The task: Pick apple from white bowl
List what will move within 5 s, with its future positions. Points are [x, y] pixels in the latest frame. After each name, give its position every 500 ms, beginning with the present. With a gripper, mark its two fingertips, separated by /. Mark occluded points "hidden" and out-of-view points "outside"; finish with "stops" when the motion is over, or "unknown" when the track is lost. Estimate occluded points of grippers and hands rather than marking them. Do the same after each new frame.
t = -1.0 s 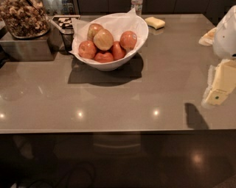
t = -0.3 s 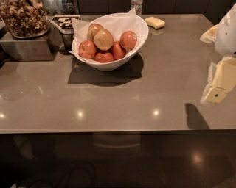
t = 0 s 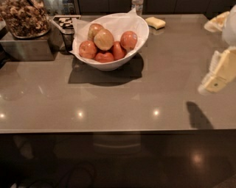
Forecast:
robot gripper: [202, 90]/[206, 26] [182, 69]/[190, 9] [171, 57]/[180, 2] [153, 59]/[161, 7] [135, 60]/[142, 12] [137, 59]/[146, 11] [138, 55]/[152, 7] [129, 43]/[152, 0] [120, 37]/[143, 0] [111, 39]/[132, 0] [107, 40]/[129, 1]

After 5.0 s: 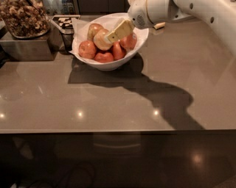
robot gripper: [107, 40]/[129, 1] [104, 39]/[126, 3] [103, 36]/[122, 7] [100, 41]/[119, 11] [100, 44]/[119, 16] [99, 46]/[117, 19] [97, 46]/[114, 20] [96, 48]/[113, 22] [96, 48]/[111, 25] [96, 49]/[111, 27] [97, 47]/[110, 29]

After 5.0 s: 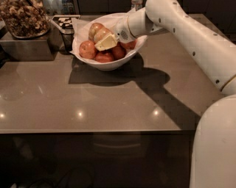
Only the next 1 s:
yellow-red apple: [104, 38] [106, 34] [109, 26]
robot gripper: [97, 47]/[110, 29] [98, 43]/[112, 26] [100, 37]/[116, 18]

